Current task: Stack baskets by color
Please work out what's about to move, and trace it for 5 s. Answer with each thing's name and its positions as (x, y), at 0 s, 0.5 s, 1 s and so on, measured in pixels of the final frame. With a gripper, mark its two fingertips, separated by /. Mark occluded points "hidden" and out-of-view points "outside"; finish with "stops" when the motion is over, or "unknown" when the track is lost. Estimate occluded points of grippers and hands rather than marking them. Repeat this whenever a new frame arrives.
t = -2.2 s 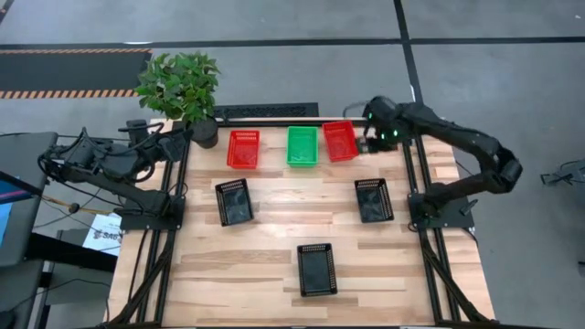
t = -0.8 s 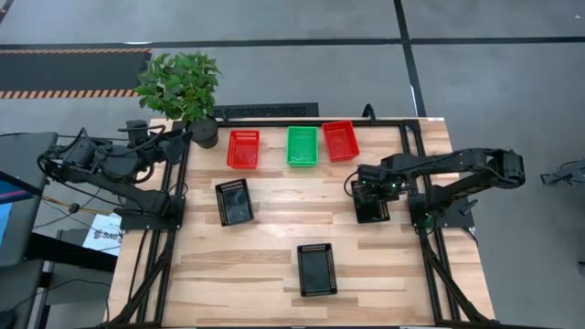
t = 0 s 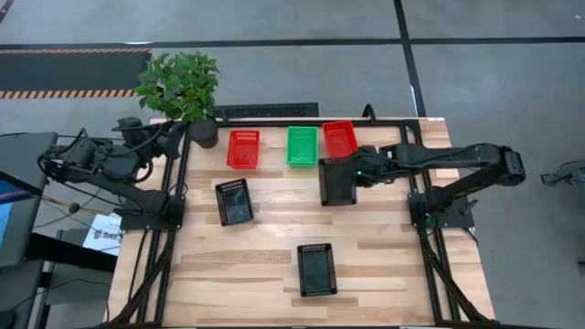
black plastic basket: (337, 182) (308, 167) (282, 189) (265, 193) (249, 197) (233, 201) (237, 203) (241, 205) stops
black plastic basket: (234, 202) (234, 202) (234, 202) (234, 203) (235, 203) (235, 204) (238, 205) (242, 207) stops
robot's left gripper: (174, 121)/(186, 124) (171, 117)/(185, 123) (179, 124)/(192, 131) (186, 132)/(197, 140) stops
robot's right gripper: (351, 179)/(351, 179) (322, 167)/(322, 167) (297, 187)/(297, 187) (266, 183)/(266, 183) (239, 194)/(239, 194) (246, 195)/(246, 195) (253, 196)/(253, 196) (254, 198)/(256, 197) (254, 202)/(260, 198) (320, 218)/(329, 211) (333, 259)/(346, 255)

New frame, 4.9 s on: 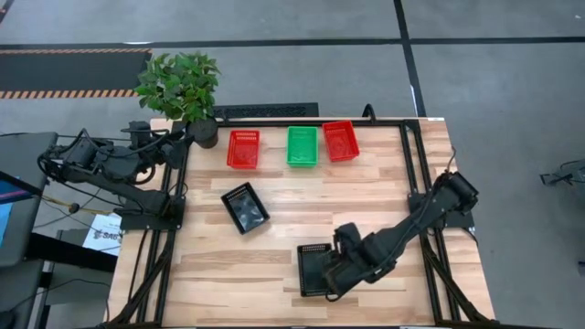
black plastic basket: (316, 270) (316, 270) (317, 267) (313, 245) (291, 216) (268, 205) (251, 205) stops
robot's right gripper: (336, 255)/(348, 251) (325, 270)/(336, 267) (330, 265)/(332, 264) (323, 242)/(323, 242) (304, 201)/(304, 201) (263, 194)/(264, 194) (253, 193)/(253, 193) (256, 196)/(257, 195) (256, 198)/(260, 195) (251, 184)/(257, 179) (249, 155)/(254, 149)

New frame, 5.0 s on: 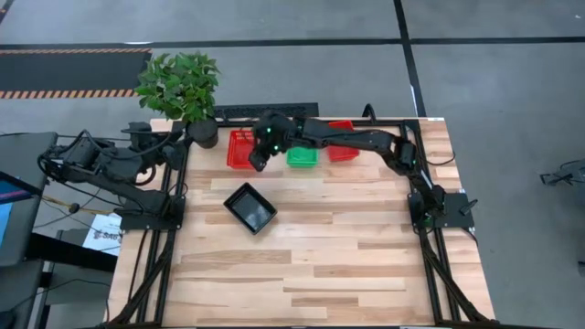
red plastic basket: (243, 149) (243, 149) (243, 149) (241, 149) (240, 150) (239, 151) (237, 152) (236, 154) (234, 152) (226, 148) (225, 149)
robot's right gripper: (249, 155)/(254, 149) (248, 143)/(254, 133) (247, 154)/(256, 147) (253, 157)/(262, 152) (251, 157)/(260, 152) (252, 158)/(259, 154) (256, 159)/(256, 159) (253, 152)/(253, 152) (245, 162)/(255, 158) (246, 165)/(256, 161) (238, 148)/(248, 145)

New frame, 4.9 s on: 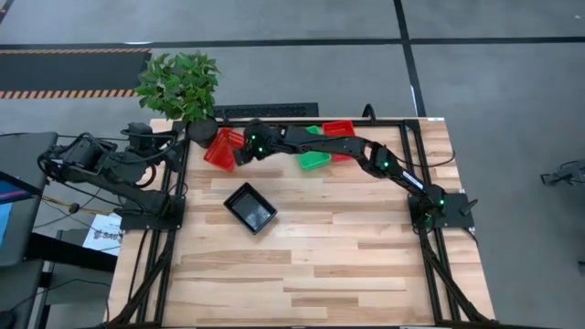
red plastic basket: (225, 149) (225, 149) (225, 149) (225, 149) (225, 149) (226, 149) (226, 150) (229, 151) (238, 155) (248, 160) (251, 162)
robot's left gripper: (177, 131)/(190, 138) (175, 132)/(188, 138) (180, 145)/(192, 154) (190, 159)/(203, 170) (195, 164)/(209, 170) (210, 162)/(224, 169) (221, 166)/(231, 175) (214, 155)/(226, 162) (213, 155)/(224, 163) (245, 169)/(255, 175) (241, 154)/(251, 159)
robot's right gripper: (239, 156)/(249, 153) (238, 145)/(249, 143) (234, 142)/(244, 139) (236, 134)/(246, 129) (244, 140)/(253, 133) (255, 133)/(264, 125) (263, 115)/(273, 107) (278, 125)/(288, 116) (279, 125)/(289, 116) (282, 134)/(291, 124) (277, 143)/(286, 133)

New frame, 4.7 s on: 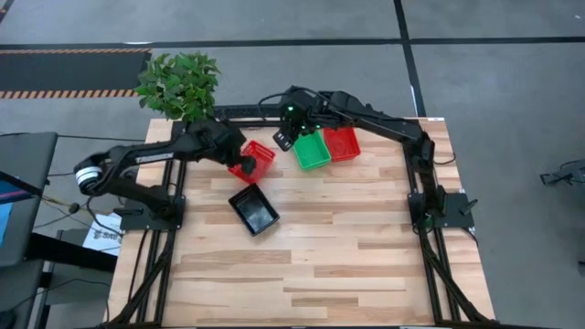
black plastic basket: (254, 209) (254, 209) (254, 209) (254, 209) (254, 209) (254, 209) (258, 213) (262, 218) stops
black plastic basket: (254, 210) (254, 210) (254, 210) (254, 210) (254, 210) (254, 210) (258, 213) (262, 218) stops
black plastic basket: (254, 209) (254, 209) (254, 209) (254, 209) (254, 209) (254, 209) (258, 213) (262, 218) stops
red plastic basket: (251, 162) (251, 162) (251, 163) (251, 162) (250, 162) (251, 162) (260, 165) (276, 171) (282, 164) (281, 131) (281, 110)
robot's left gripper: (246, 161)/(256, 166) (235, 159)/(245, 164) (226, 158)/(236, 162) (226, 158)/(236, 161) (226, 157)/(236, 161) (220, 164)/(233, 169) (231, 164)/(244, 170) (258, 179)/(261, 181) (266, 173)/(267, 173) (266, 136)/(266, 136) (265, 119)/(265, 119)
robot's right gripper: (282, 133)/(292, 124) (272, 151)/(280, 142) (264, 156)/(270, 147) (269, 167)/(273, 158) (265, 176)/(264, 166) (278, 173)/(278, 162) (294, 156)/(296, 144) (300, 166)/(303, 153) (315, 156)/(324, 147) (308, 145)/(324, 137) (291, 113)/(307, 106)

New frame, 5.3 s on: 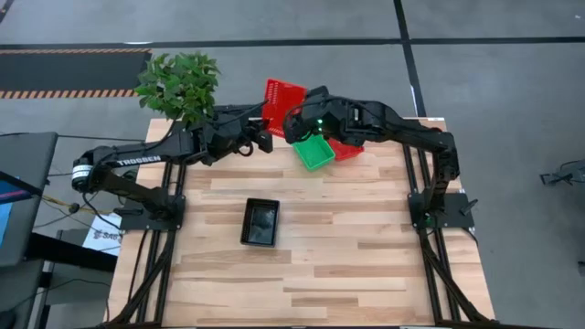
black plastic basket: (261, 222) (261, 222) (261, 222) (261, 222) (261, 222) (261, 222) (261, 222) (261, 222) (261, 222) (262, 209) (265, 188)
black plastic basket: (261, 222) (261, 222) (261, 222) (261, 222) (261, 222) (261, 222) (261, 222) (261, 222) (261, 222) (262, 210) (265, 189)
black plastic basket: (261, 222) (261, 222) (261, 222) (261, 222) (261, 222) (261, 222) (261, 222) (261, 222) (261, 222) (262, 209) (265, 188)
red plastic basket: (283, 109) (285, 108) (292, 105) (317, 111) (342, 122) (346, 136) stops
robot's left gripper: (267, 119)/(267, 119) (270, 121)/(270, 121) (275, 128)/(279, 134) (253, 110)/(262, 122) (246, 117)/(254, 127) (244, 115)/(253, 124) (244, 117)/(253, 126) (232, 170)/(242, 176) (245, 207)/(250, 214) (265, 209)/(265, 209) (267, 197)/(267, 197)
robot's right gripper: (292, 112)/(307, 106) (299, 109)/(303, 107) (305, 102)/(305, 101) (332, 87)/(333, 86) (349, 118)/(349, 117) (354, 129)/(354, 129) (351, 132)/(354, 129) (349, 112)/(356, 106) stops

